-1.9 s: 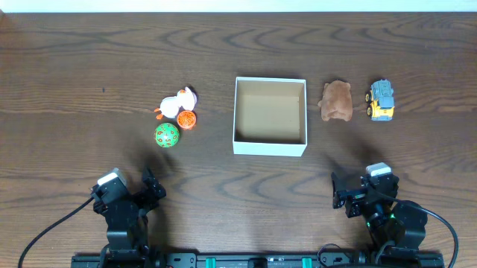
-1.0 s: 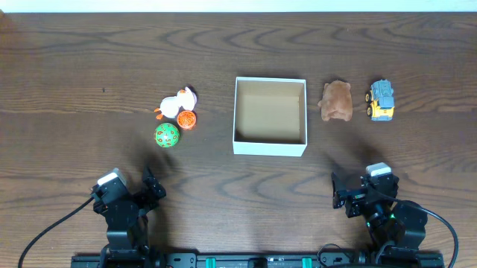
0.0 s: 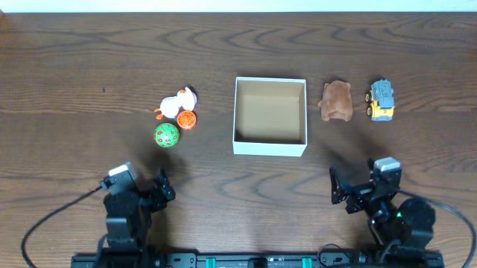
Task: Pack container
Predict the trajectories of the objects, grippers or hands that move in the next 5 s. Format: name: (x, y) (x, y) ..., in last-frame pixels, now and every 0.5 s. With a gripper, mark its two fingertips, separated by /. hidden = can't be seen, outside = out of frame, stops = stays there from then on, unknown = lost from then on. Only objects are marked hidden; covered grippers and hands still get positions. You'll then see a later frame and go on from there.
brown plush bear: (336, 101) (336, 101) (336, 101) (337, 100) (339, 97) (341, 94) (310, 103) (283, 111) stops
robot's left gripper: (128, 183)/(161, 169) (120, 144)/(157, 129) (110, 143)/(145, 125) stops
robot's right gripper: (331, 167)/(367, 160) (349, 127)/(388, 127) (337, 86)/(370, 88) (324, 92)/(354, 93) (331, 106)/(344, 107) (340, 88)/(343, 88) (287, 95)/(290, 96) (283, 111)/(288, 112) (270, 102)/(300, 103) (300, 78)/(339, 81) (373, 78)/(411, 86)

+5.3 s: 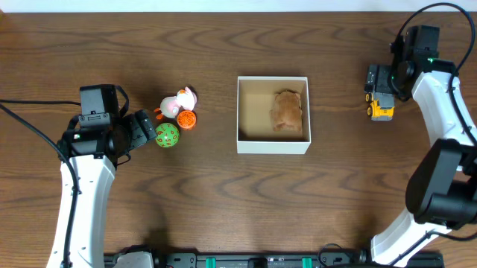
yellow and grey toy truck: (380, 100) (380, 101) (372, 90) (343, 81) (259, 94) (258, 101) stops
robot's left gripper: (110, 145)/(145, 127) (110, 145)/(145, 127) (110, 145)/(145, 127) (110, 145)/(145, 127) (110, 145)/(145, 127) (110, 145)/(145, 127) (110, 145)/(145, 127) (118, 142)/(153, 124) (141, 108)/(170, 101) (156, 105)/(178, 100) (165, 106)/(173, 106)
robot's right gripper: (370, 83)/(407, 87) (372, 94)/(393, 96) (374, 99)/(389, 101) (334, 56)/(352, 53) (254, 99)/(260, 83) (253, 103)/(254, 88) (248, 98)/(262, 64) (352, 84)/(395, 92) (387, 100)/(422, 124) (375, 118)/(408, 141) (375, 118)/(408, 141)

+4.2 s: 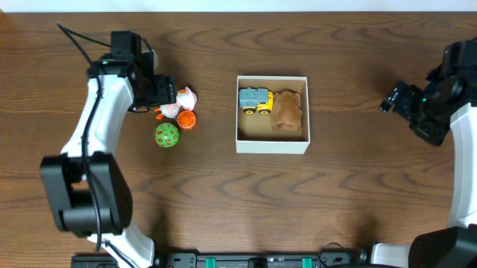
white and pink toy duck: (177, 103) (176, 103) (174, 102) (172, 105) (172, 108) (174, 109) (170, 106) (158, 97) (223, 104) (270, 130) (282, 141)
green patterned ball: (167, 135) (167, 135) (167, 135) (167, 140) (169, 141) (169, 140) (166, 143) (163, 151) hidden (169, 141) (166, 134)
robot's left gripper: (149, 101)/(174, 96) (160, 107)/(176, 104) (164, 100)/(169, 100) (181, 66)/(184, 67) (168, 82)/(185, 84) (161, 95)/(180, 95) (175, 98)/(176, 98) (165, 85)/(166, 85) (236, 89)/(237, 90) (285, 125)/(285, 125) (294, 136)/(297, 143)
robot's right gripper: (380, 109)/(414, 132) (375, 118)/(408, 141) stops

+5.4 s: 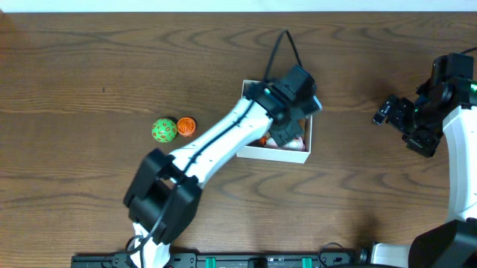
green patterned ball: (164, 130) (166, 135) (166, 135) (166, 138) (171, 126) hidden hidden (254, 132) (259, 128) stops
robot's left gripper: (276, 114)/(289, 134) (158, 88)/(185, 90) (154, 132)/(178, 128) (153, 140)/(176, 138) (160, 139)/(172, 137) (232, 99)/(244, 103) (250, 118)/(261, 123) (219, 107)/(252, 118) (162, 113)/(195, 114) (169, 124)/(198, 123) (175, 129)/(196, 129)

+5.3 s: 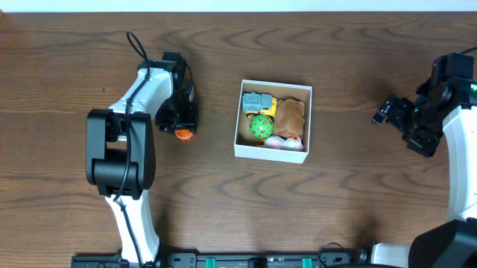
small round orange toy: (184, 131) hidden hidden hidden (271, 115) stops
robot's left gripper: (177, 133)/(193, 133) (179, 107)/(197, 108) (260, 95)/(276, 103) (247, 117)/(273, 130) (183, 72)/(226, 82) (92, 83)/(144, 77) stops
robot's right gripper: (374, 121)/(407, 145) (374, 121)/(407, 144) (374, 120)/(407, 144) (373, 119)/(407, 142) (361, 106)/(397, 120) (335, 109)/(375, 102) (335, 111)/(375, 106) (350, 104)/(395, 102) (358, 138)/(405, 135) (346, 164)/(386, 162) (340, 170)/(378, 169)

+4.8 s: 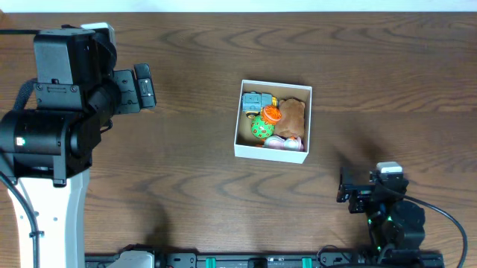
robot's left gripper: (92, 83)/(143, 77) (92, 83)/(143, 77) (92, 83)/(144, 77) (84, 82)/(137, 74) (84, 140)/(130, 127) (108, 166)/(148, 156) (116, 172)/(154, 163) (120, 174)/(157, 166) stops

